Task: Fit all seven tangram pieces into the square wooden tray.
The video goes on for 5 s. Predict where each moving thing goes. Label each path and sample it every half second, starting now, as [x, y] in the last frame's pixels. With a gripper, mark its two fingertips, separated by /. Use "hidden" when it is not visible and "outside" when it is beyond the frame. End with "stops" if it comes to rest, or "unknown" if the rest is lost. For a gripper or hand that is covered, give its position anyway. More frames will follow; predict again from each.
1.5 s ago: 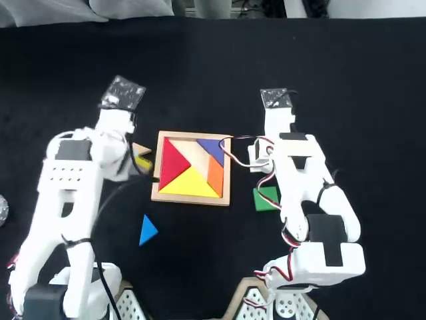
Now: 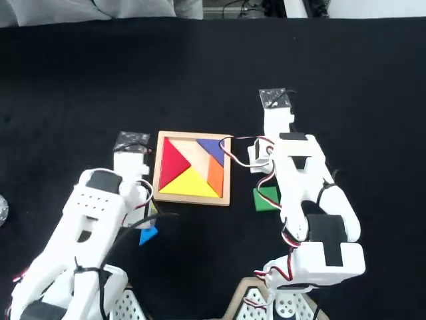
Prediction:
blue triangle: [147, 231] [142, 228] [138, 225] [135, 224] [136, 223] [135, 223] [133, 223] [127, 221] hidden hidden hidden
left gripper: [138, 225]/[155, 222] [138, 228]/[157, 228] [138, 231]/[160, 233] [132, 212]/[150, 215] [131, 207]/[152, 211] [132, 221]/[153, 230] [130, 221]/[148, 229] [128, 221]/[142, 227] [126, 164]/[136, 169] [171, 152]/[172, 164] [184, 146]/[184, 159]
right gripper: [272, 179]/[285, 177] [272, 179]/[285, 177] [272, 179]/[285, 177] [271, 179]/[285, 177] [271, 179]/[284, 178] [271, 179]/[284, 178] [271, 179]/[284, 178] [271, 179]/[284, 178] [271, 179]/[284, 178] [286, 176]/[300, 176] [286, 176]/[300, 176]

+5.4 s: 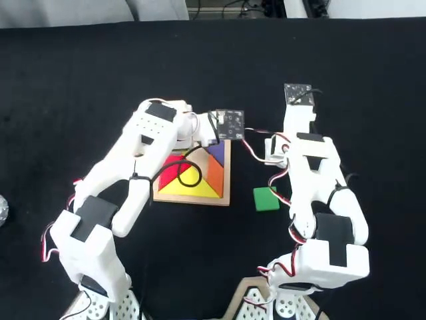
blue triangle: hidden [194, 151] hidden hidden hidden hidden [168, 149] stops
red triangle: [172, 164] [172, 164] [172, 164] [172, 164] [171, 165] [168, 169] [166, 174] stops
purple triangle: [214, 149] [214, 149] [214, 149] [214, 149] [214, 149] [210, 149] [206, 150] stops
left gripper: [184, 143]/[184, 155] [184, 145]/[186, 159] [182, 143]/[185, 156] [179, 140]/[185, 153] [176, 139]/[183, 151] [171, 140]/[179, 152] [166, 141]/[174, 153] [131, 171]/[142, 176] [96, 201]/[110, 198] [89, 221]/[103, 218] [90, 223]/[104, 220]
right gripper: [286, 176]/[300, 176] [286, 176]/[300, 176] [286, 176]/[300, 176] [286, 176]/[300, 176] [286, 176]/[300, 176] [286, 176]/[300, 176] [286, 176]/[300, 176] [271, 187]/[292, 183] [256, 198]/[284, 191] [247, 207]/[281, 198] [245, 200]/[279, 194]

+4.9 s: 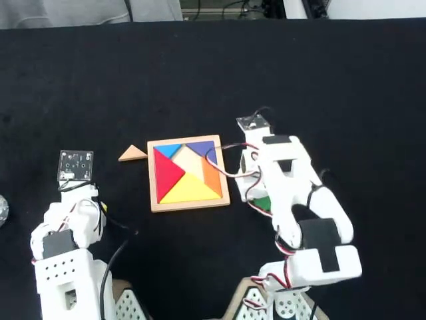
green square: [266, 199] [265, 198] [263, 188] [263, 173] hidden [256, 145] [255, 145] [254, 144] hidden hidden hidden
right gripper: [244, 201]/[280, 195] [248, 199]/[277, 193] [250, 188]/[275, 181] [249, 170]/[273, 163] [246, 160]/[270, 152] [243, 146]/[268, 139] [242, 145]/[267, 138] [242, 145]/[266, 137] [220, 151]/[242, 142] [192, 160]/[213, 148] [180, 164]/[201, 150]

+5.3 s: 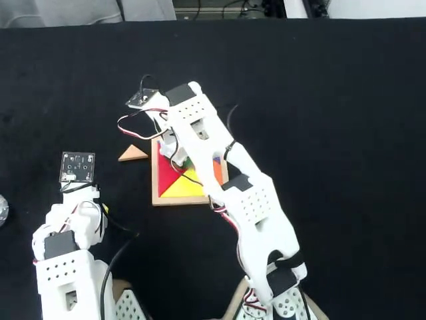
square wooden tray: [190, 169] [190, 169] [190, 169] [190, 169] [190, 169] [190, 169] [191, 173] [193, 179] stops
blue triangle: hidden hidden hidden [172, 144] [172, 144] [172, 144] [174, 148] [176, 154] stops
red triangle: [168, 169] [168, 169] [168, 169] [168, 169] [168, 169] [168, 169] [170, 172] [172, 178] stops
yellow triangle: [190, 187] [190, 187] [190, 187] [190, 187] [190, 187] [190, 187] [191, 191] [193, 197] stops
orange parallelogram: [214, 174] [214, 174] [214, 174] [214, 174] hidden [214, 174] [215, 178] [218, 185] stops
purple triangle: [210, 147] [210, 147] hidden hidden hidden hidden hidden hidden [213, 157] stops
left gripper: [91, 224]/[105, 221] [91, 224]/[105, 221] [91, 224]/[105, 221] [91, 224]/[105, 221] [91, 224]/[105, 221] [91, 224]/[105, 221] [91, 224]/[105, 221] [91, 224]/[105, 221] [90, 215]/[104, 214] [87, 185]/[101, 187] [93, 153]/[107, 157]
right gripper: [180, 164]/[200, 151] [178, 157]/[199, 145] [179, 156]/[199, 145] [180, 156]/[201, 146] [185, 159]/[203, 148] [190, 164]/[207, 153] [194, 170]/[211, 159] [198, 176]/[215, 165] [209, 164]/[228, 154] [235, 156]/[257, 151] [260, 155]/[282, 153]

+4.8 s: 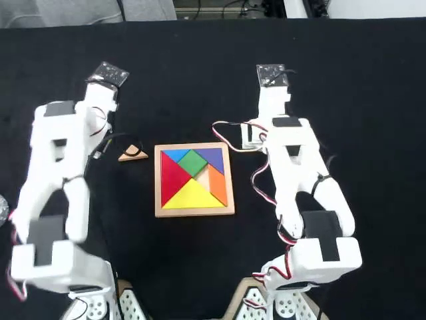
tan triangle: [132, 154] [132, 154] [140, 160] [139, 160] [138, 161] [138, 161] [138, 161] [138, 161] [141, 163] [143, 165] hidden
left gripper: [85, 153]/[99, 157] [105, 153]/[118, 157] [122, 167]/[136, 173] [127, 164]/[152, 181] [130, 161]/[157, 180] [130, 161]/[149, 175] [130, 162]/[150, 178] [130, 162]/[150, 178] [134, 162]/[150, 175] [145, 164]/[159, 173] [166, 169]/[182, 174]

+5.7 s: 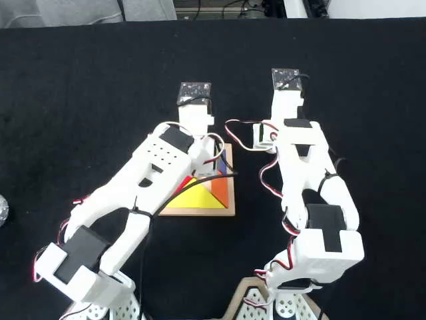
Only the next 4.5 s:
left gripper: [197, 175]/[214, 175] [199, 180]/[216, 180] [194, 176]/[223, 173] [150, 180]/[176, 176] [96, 187]/[114, 183] [96, 191]/[111, 189] stops
right gripper: [271, 158]/[292, 158] [271, 158]/[292, 158] [271, 158]/[292, 158] [265, 163]/[286, 161] [258, 169]/[278, 165] [246, 173]/[266, 167] [239, 173]/[260, 166] [237, 173]/[259, 166] [236, 173]/[257, 166] [234, 174]/[255, 167]

